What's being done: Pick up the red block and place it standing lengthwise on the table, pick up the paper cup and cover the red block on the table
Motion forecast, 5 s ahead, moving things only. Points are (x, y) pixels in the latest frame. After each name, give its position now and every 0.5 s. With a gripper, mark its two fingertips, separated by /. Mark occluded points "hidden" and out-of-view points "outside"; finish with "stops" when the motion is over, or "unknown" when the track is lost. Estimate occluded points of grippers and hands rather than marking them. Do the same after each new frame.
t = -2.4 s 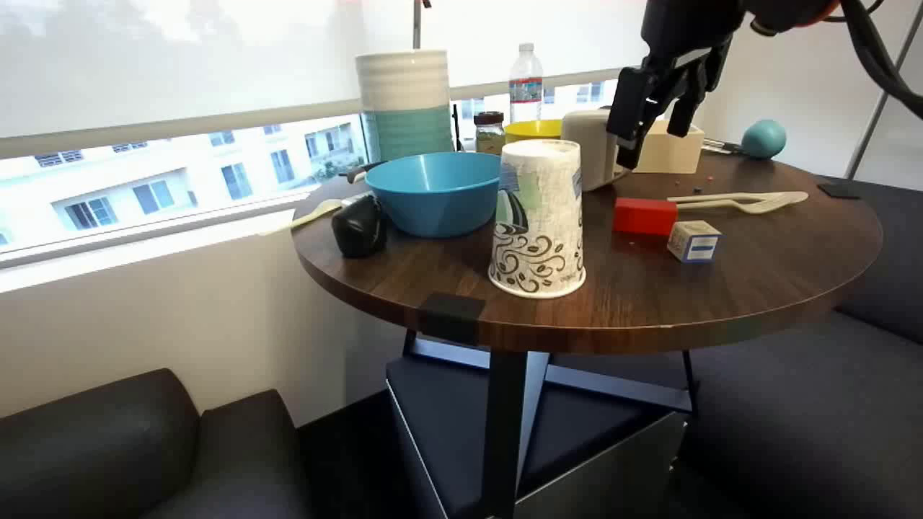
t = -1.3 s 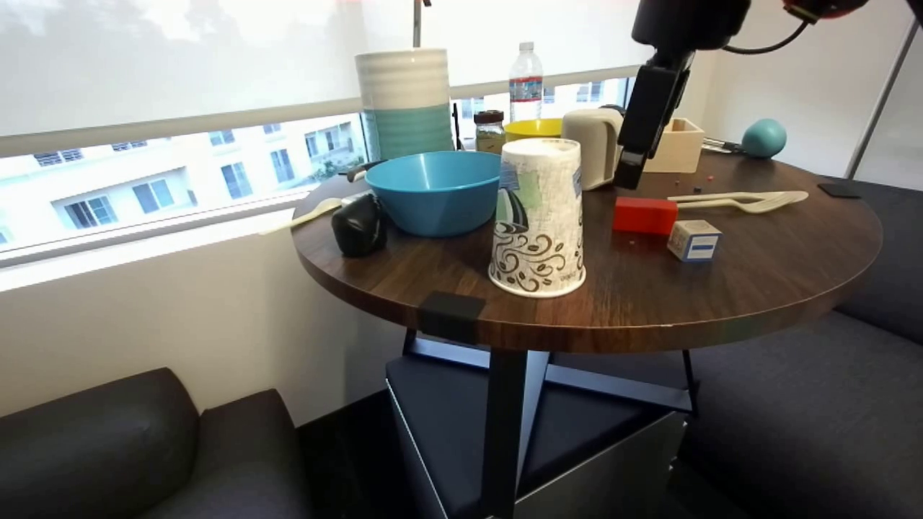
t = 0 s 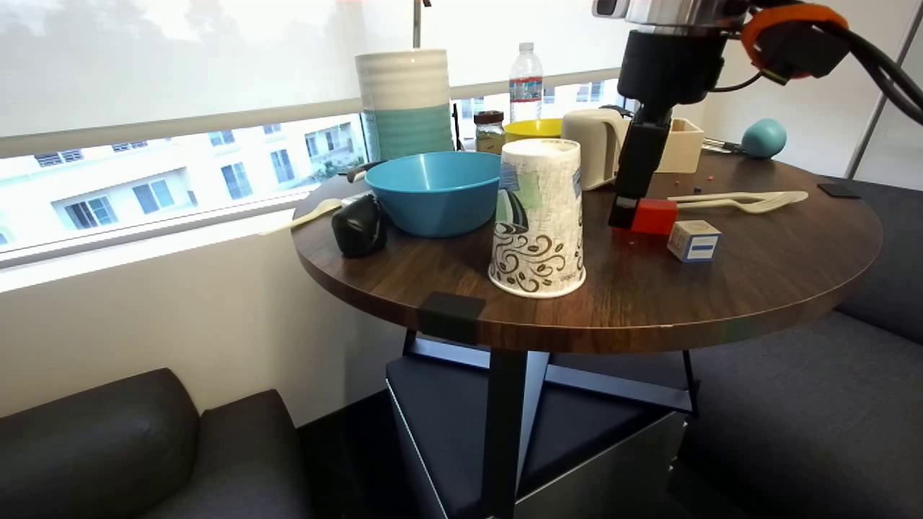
red block: (645, 216) (645, 216) (645, 216) (625, 207) (602, 197) (578, 184) (564, 164) (563, 166) hidden hidden hidden
gripper: (628, 192)/(618, 225) (632, 190)/(621, 221) (624, 199)/(614, 220) (610, 202)/(604, 212) (596, 193)/(590, 201) (555, 167)/(546, 171) (539, 143)/(530, 146) (537, 143)/(528, 146) (530, 151)/(524, 155) (519, 133)/(512, 137) (519, 145)/(512, 149)

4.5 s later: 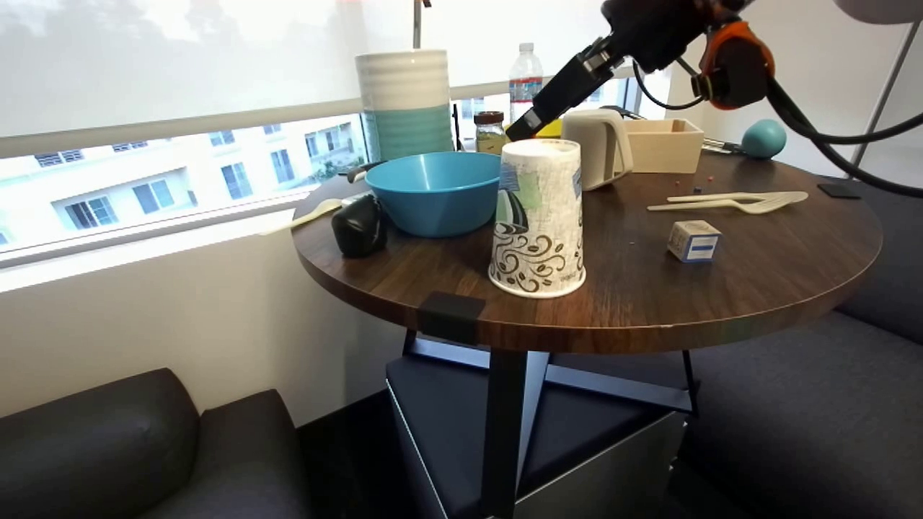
blue bowl: (437, 192) (437, 192) (434, 192) (429, 191) (425, 190) stops
gripper: (518, 134)/(511, 138) (520, 146)/(512, 150) (517, 145)/(509, 148) (513, 153)/(507, 155) (510, 154)/(505, 158) (511, 150)/(507, 153) (508, 147)/(504, 150) (504, 149)/(501, 152) (503, 156)/(499, 160) stops

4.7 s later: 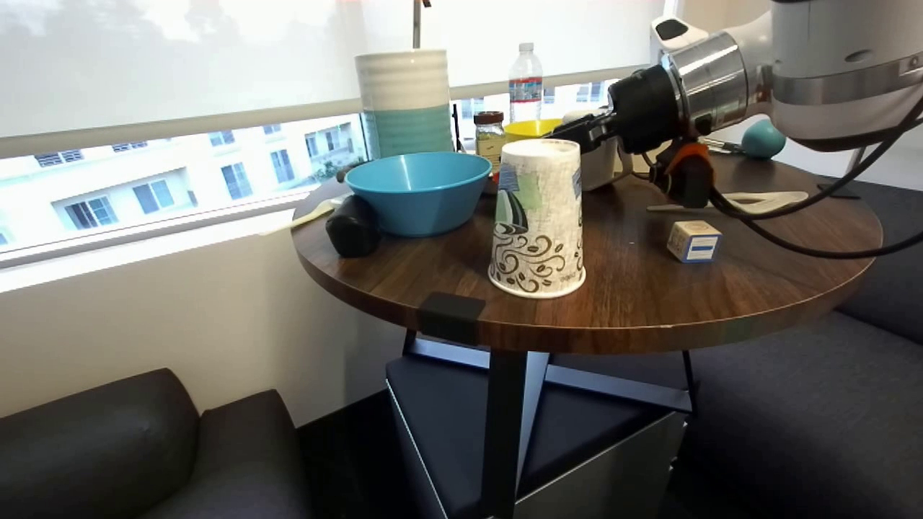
gripper: (505, 161)/(501, 165) (505, 163)/(502, 167) (507, 165)/(503, 169) (507, 165)/(504, 169) (506, 155)/(503, 159) (501, 147)/(498, 151) (501, 145)/(498, 153) (509, 134)/(506, 145) (527, 122)/(534, 134) (524, 136)/(539, 151) (538, 133)/(564, 154)

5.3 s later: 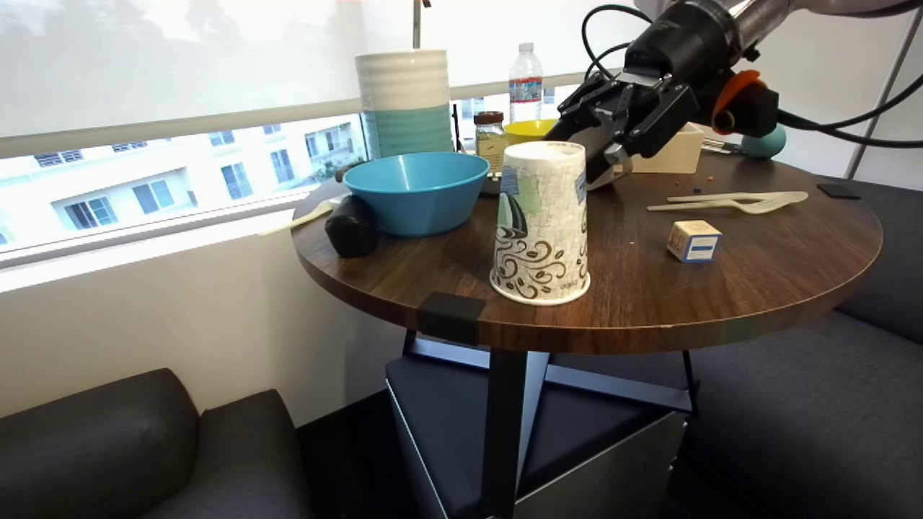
gripper: (543, 153)/(581, 177) (559, 153)/(619, 170) (561, 183)/(629, 207) (558, 189)/(624, 216) (544, 203)/(609, 232) (551, 220)/(587, 238) (555, 208)/(571, 220) (567, 191)/(581, 203) (569, 183)/(585, 195) (559, 180)/(576, 189) (578, 177)/(596, 184)

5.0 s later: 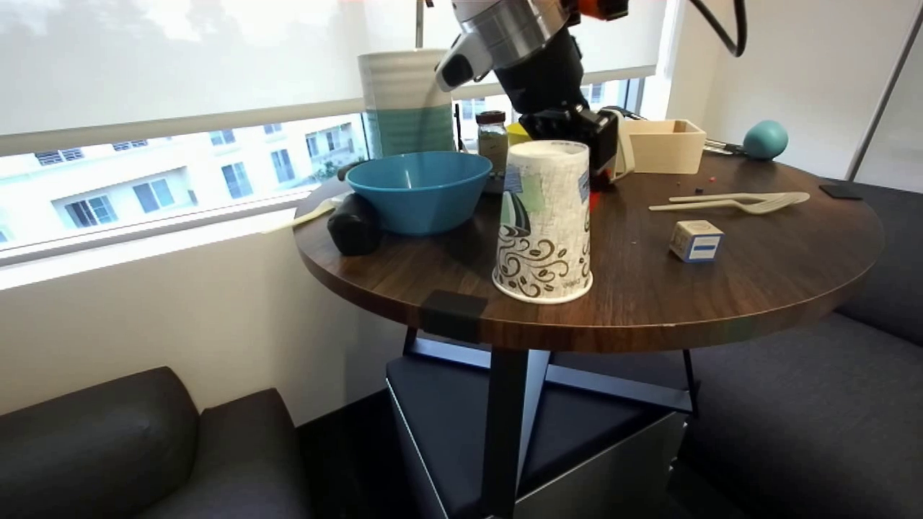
red block: (581, 205) (695, 141) (706, 160) (672, 199) (648, 200) (633, 202) stops
gripper: (578, 177)/(596, 184) (692, 127)/(717, 131) (700, 151)/(725, 157) (668, 187)/(689, 195) (643, 185)/(663, 194) (632, 186)/(668, 200) (632, 132)/(687, 152) (634, 65)/(685, 77) (574, 74)/(604, 81) (491, 87)/(484, 103) (482, 54)/(466, 65)

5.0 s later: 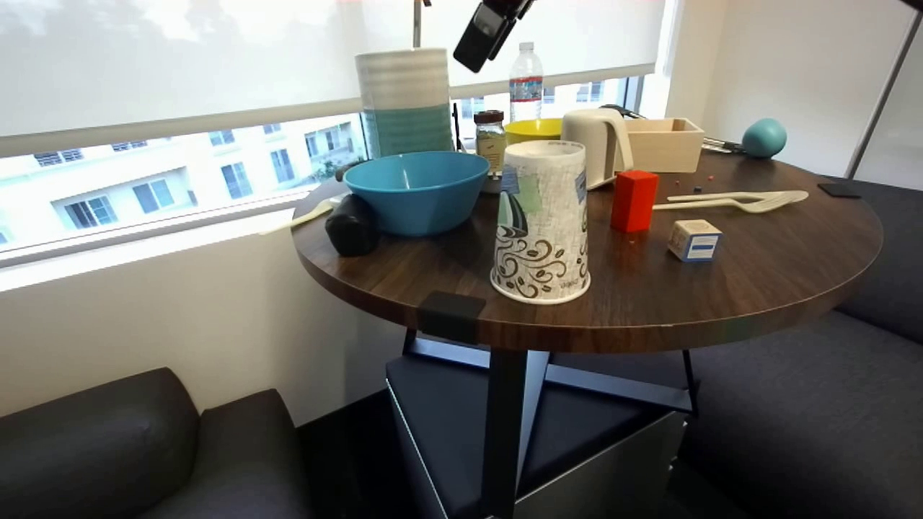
patterned paper cup: (542, 225) (542, 225) (542, 225) (542, 225) (542, 225) (542, 223) (559, 155) (586, 141) (616, 146) (643, 154) (625, 176)
gripper: (482, 54)/(466, 65) (492, 60)/(478, 72) (531, 86)/(524, 96) (550, 121)/(548, 133) (549, 150)/(547, 167) (546, 167)/(544, 181) (561, 112)/(558, 121) (629, 9)/(619, 13) (671, 50)/(658, 56) (660, 105)/(645, 114) (641, 131)/(619, 142)

